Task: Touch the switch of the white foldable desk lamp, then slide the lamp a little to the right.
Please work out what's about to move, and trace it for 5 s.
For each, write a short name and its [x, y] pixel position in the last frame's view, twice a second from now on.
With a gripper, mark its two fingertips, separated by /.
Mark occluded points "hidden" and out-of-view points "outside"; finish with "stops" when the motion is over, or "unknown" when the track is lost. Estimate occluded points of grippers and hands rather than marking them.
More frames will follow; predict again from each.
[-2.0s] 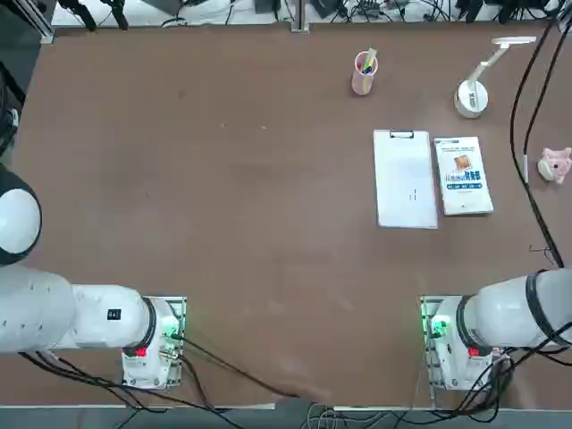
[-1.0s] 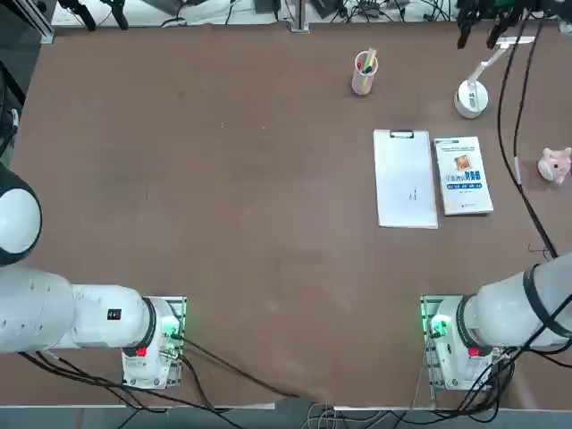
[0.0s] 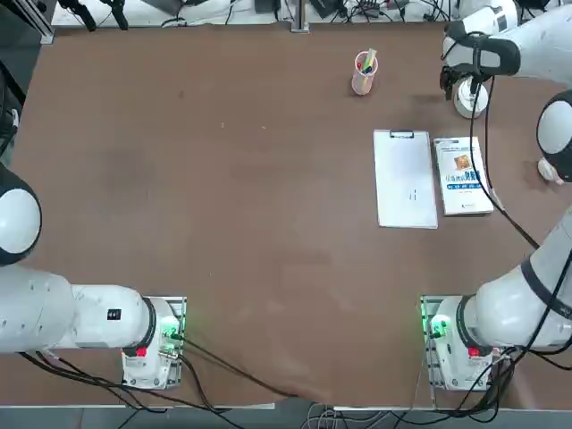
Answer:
right gripper: [449, 99]/[473, 94] [450, 104]/[474, 97] [448, 106]/[473, 100] [446, 106]/[471, 101] [448, 105]/[470, 102] [456, 106]/[466, 104] [459, 106]/[465, 105] [458, 107]/[463, 105] [457, 107]/[462, 105] [457, 106]/[462, 105] [449, 97]/[454, 95]

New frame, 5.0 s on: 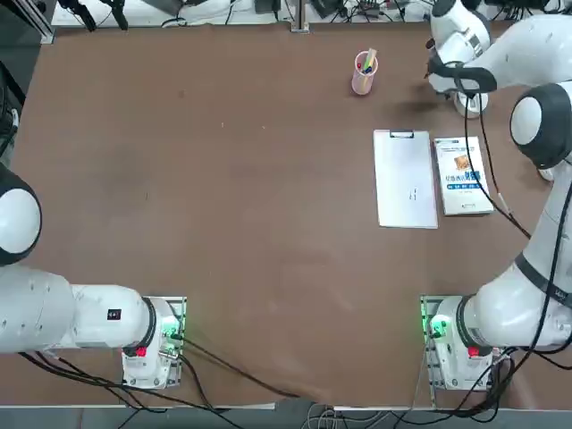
white foldable desk lamp: [487, 78] [487, 78] [487, 78] [487, 78] [487, 78] [487, 78] [487, 78] [487, 78] [488, 78] [496, 82] [506, 87]
right gripper: [449, 97]/[454, 95] [457, 76]/[464, 76] [466, 68]/[476, 66] [469, 69]/[485, 65] [471, 69]/[491, 63] [474, 74]/[494, 66] [476, 74]/[492, 68] [477, 73]/[488, 68] [479, 72]/[486, 69] [492, 77]/[499, 74] [508, 84]/[515, 82]

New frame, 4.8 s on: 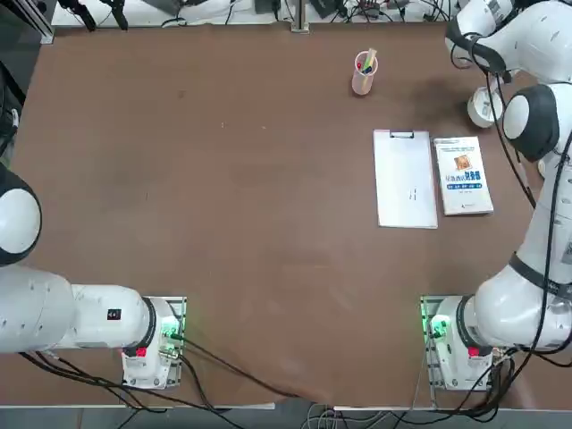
white foldable desk lamp: [502, 85] [510, 88] [515, 92] [514, 98] stops
right gripper: [503, 81]/[510, 79] [513, 88]/[520, 85] [517, 92]/[525, 89] [515, 96]/[522, 93] [513, 97]/[520, 94] [507, 99]/[524, 93] [502, 94]/[524, 88] [497, 88]/[522, 82] [480, 70]/[508, 60] [463, 52]/[493, 39] [450, 40]/[482, 24]

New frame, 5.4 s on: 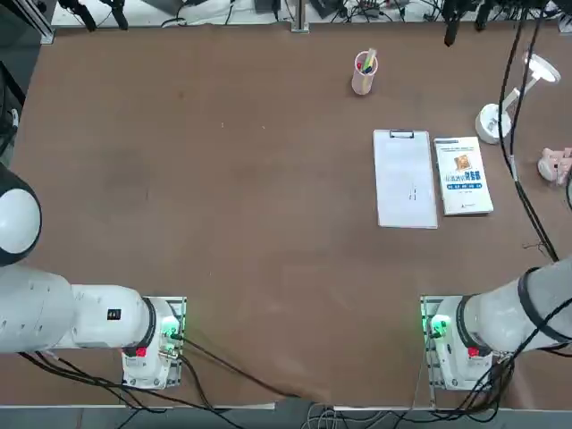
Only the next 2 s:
right gripper: [448, 46]/[479, 30] [452, 32]/[486, 24] [459, 20]/[492, 19] stops

